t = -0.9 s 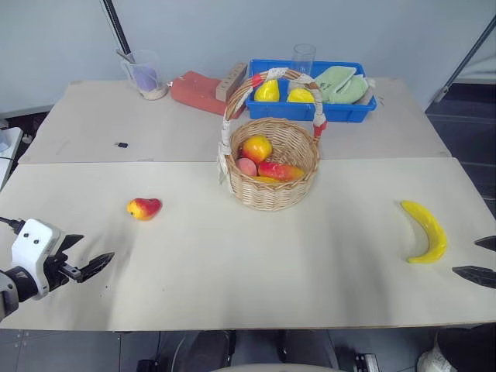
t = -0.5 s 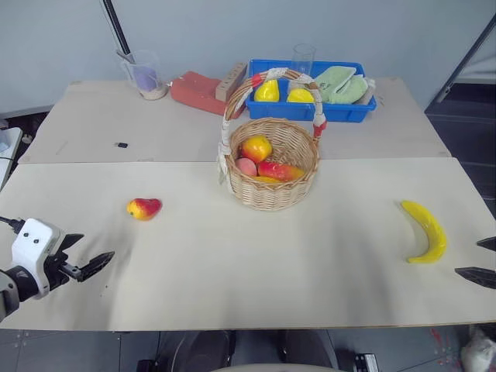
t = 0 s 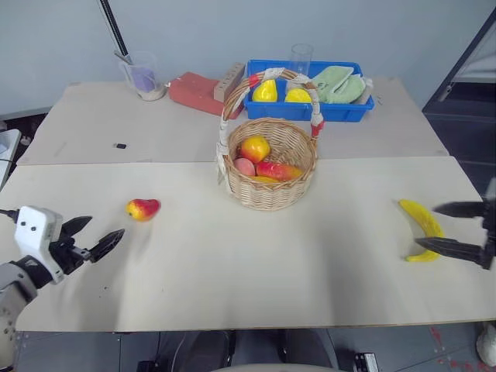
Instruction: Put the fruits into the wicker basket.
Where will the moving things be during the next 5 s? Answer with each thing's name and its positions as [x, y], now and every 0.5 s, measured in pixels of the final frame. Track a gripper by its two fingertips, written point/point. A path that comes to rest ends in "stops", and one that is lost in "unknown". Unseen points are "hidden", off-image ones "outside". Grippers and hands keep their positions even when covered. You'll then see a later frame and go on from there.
red and yellow pear: [144, 208] [144, 208] [144, 208] [172, 199] [240, 169] [273, 157] [267, 161] stops
yellow banana: [429, 231] [429, 231] [429, 231] [429, 231] [429, 231] [429, 231] [429, 231] [427, 231] [419, 230] [355, 175] [285, 152]
left gripper: [125, 229]/[93, 217] [149, 218]/[123, 207] [164, 211]/[143, 201] [189, 204]/[171, 195] [255, 177]/[238, 166] [296, 167]/[276, 144] [290, 213]/[280, 173] [283, 241]/[280, 195] [278, 236]/[274, 192] [239, 203]/[223, 164] [224, 192]/[206, 155]
right gripper: [415, 240]/[432, 209] [353, 230]/[365, 192] [314, 225]/[323, 182] [319, 228]/[329, 185] [327, 230]/[342, 188] [338, 226]/[358, 188] [393, 232]/[419, 213] [420, 238]/[443, 232] [415, 234]/[426, 232] [353, 176]/[363, 170] [288, 154]/[298, 149]

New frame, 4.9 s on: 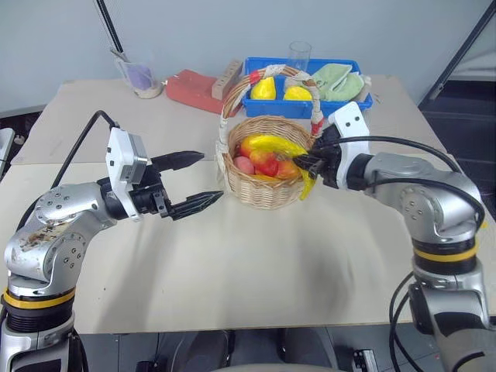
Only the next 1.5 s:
yellow banana: [288, 157] [270, 132] [270, 143] [270, 155]
left gripper: [224, 192]/[205, 155] [226, 193]/[207, 156] [200, 200]/[178, 167] [173, 207]/[149, 178]
right gripper: [292, 159]/[301, 154] [274, 133]/[284, 129] [292, 158]/[308, 141] [311, 184]/[333, 153]

